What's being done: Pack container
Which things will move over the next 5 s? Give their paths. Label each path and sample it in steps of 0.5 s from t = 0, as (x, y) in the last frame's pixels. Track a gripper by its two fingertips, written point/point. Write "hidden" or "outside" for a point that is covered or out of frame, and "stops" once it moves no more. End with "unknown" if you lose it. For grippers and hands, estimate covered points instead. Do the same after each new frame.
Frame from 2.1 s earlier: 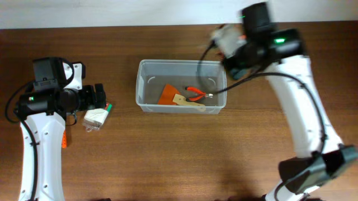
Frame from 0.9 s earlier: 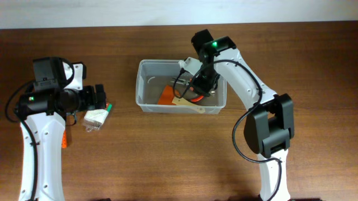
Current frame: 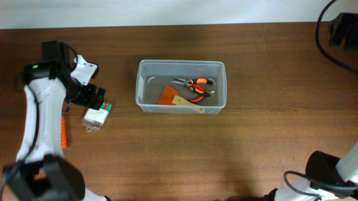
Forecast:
clear pack of colored screwdrivers: (97, 116) (97, 116) (97, 116) (97, 116) (97, 116) (97, 116) (94, 105) (124, 82) (168, 63) (175, 77) (175, 82)
robot's left gripper: (76, 95)/(103, 103) (87, 106)/(110, 111) (88, 109)/(110, 114) (89, 111)/(111, 115) (92, 113)/(108, 116) (92, 113)/(107, 116) (91, 112)/(106, 114) (109, 62)/(125, 69) (171, 50)/(182, 67) (175, 67)/(183, 82) (174, 71)/(182, 85)
robot's right gripper: (326, 26)/outside (313, 38)/(348, 43) stops

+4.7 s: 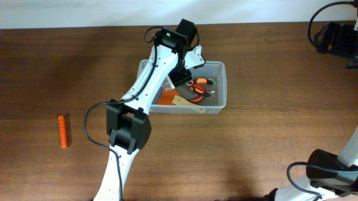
robot's left gripper: (175, 69)/(182, 83) (174, 70)/(183, 86) (172, 71)/(183, 90) (108, 33)/(135, 56) (6, 89)/(44, 78) (42, 116)/(70, 107) (56, 131)/(81, 123) (52, 132)/(77, 126) (56, 139)/(81, 133) stops

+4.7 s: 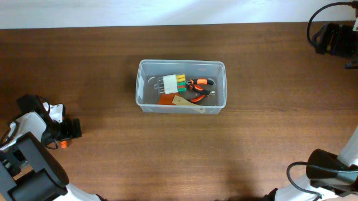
orange bit holder strip: (63, 132) (64, 131) (66, 130) (70, 120) (85, 73) hidden hidden (174, 96) (169, 95) stops
robot's left gripper: (56, 140)/(81, 133) (61, 138)/(76, 134) (67, 136)/(73, 134) (72, 133)/(73, 133) (80, 77)/(82, 77) (173, 47)/(174, 49) (173, 86)/(174, 87) (171, 82)/(175, 96) (153, 45)/(168, 67) (97, 43)/(122, 55) (79, 44)/(111, 59)
robot's right gripper: (311, 39)/(345, 44) (311, 39)/(345, 44) (311, 39)/(345, 44) (311, 39)/(345, 44) (311, 39)/(345, 44) (311, 39)/(345, 44) (311, 39)/(345, 44) (311, 39)/(345, 44) (277, 38)/(310, 31) (247, 38)/(276, 31) (276, 45)/(315, 37)

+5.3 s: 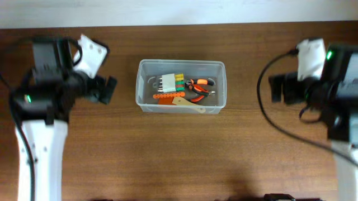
robot's left gripper: (83, 70)/(114, 84) (80, 102)/(113, 113) (80, 108)/(112, 118) (81, 111)/(113, 121) (81, 111)/(113, 121) (81, 111)/(113, 121) (81, 111)/(113, 122) (81, 111)/(113, 122) (89, 122)/(120, 133) (94, 119)/(127, 124) (84, 129)/(116, 126)
robot's right gripper: (268, 82)/(303, 75) (260, 124)/(292, 118) (262, 124)/(295, 119) (262, 124)/(295, 119) (258, 142)/(291, 135) (246, 129)/(275, 121) stops

